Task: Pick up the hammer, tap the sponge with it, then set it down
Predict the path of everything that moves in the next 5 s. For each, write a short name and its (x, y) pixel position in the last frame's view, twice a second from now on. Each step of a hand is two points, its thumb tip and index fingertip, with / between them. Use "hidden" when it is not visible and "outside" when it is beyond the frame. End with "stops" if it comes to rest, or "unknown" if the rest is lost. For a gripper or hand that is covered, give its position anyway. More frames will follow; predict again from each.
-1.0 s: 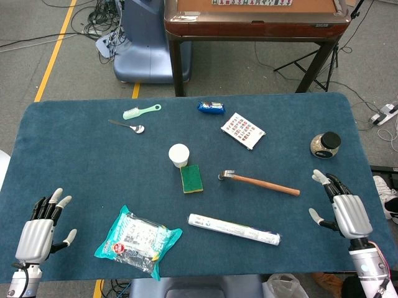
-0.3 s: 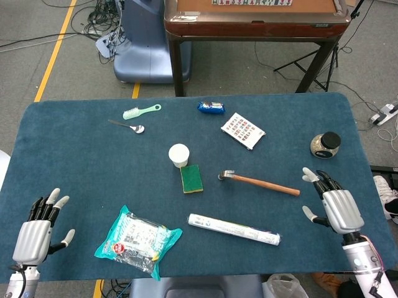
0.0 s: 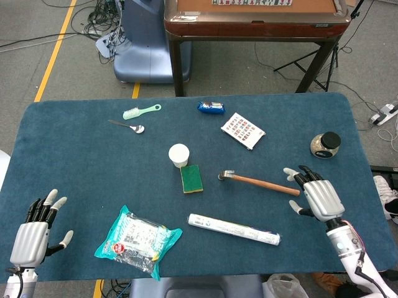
wooden-handled claw hammer: (258, 183) (258, 183) (258, 183) (258, 182) (258, 182) (258, 181) (261, 178) (263, 172) (262, 171) (256, 172) (239, 171)
right robot hand: (290, 201)/(288, 178) (266, 193)/(262, 174) (253, 189)/(251, 173) (245, 187)/(245, 176) (245, 183)/(246, 176) (245, 182)/(245, 175) (246, 180)/(246, 174) (246, 177)/(245, 172) (244, 175)/(242, 171) (238, 174)/(236, 169) (223, 173)/(221, 168)

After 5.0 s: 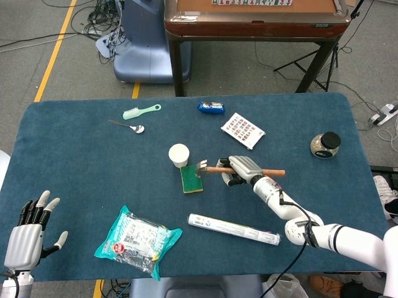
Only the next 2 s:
wooden-handled claw hammer: (239, 171) (233, 174) (246, 170) (262, 172) (265, 179)
right robot hand: (223, 173)/(221, 168) (216, 178)/(214, 173) (229, 172)/(226, 166) (245, 172)/(242, 167) (253, 175)/(250, 156)

